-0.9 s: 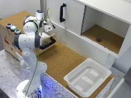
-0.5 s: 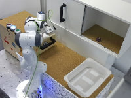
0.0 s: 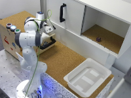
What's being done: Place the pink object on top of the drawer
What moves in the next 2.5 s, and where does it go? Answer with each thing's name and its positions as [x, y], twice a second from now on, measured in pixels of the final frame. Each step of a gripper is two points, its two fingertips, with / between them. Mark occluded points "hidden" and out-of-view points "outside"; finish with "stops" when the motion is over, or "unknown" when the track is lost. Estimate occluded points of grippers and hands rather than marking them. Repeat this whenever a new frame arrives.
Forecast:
small pink object: hidden [40, 35] [35, 28] hidden hidden hidden
gripper: [42, 35]/[38, 37] [42, 33]/[40, 34] [36, 24]/[34, 26] [30, 23]/[28, 24] [27, 23]/[25, 24] [28, 24]/[25, 25]

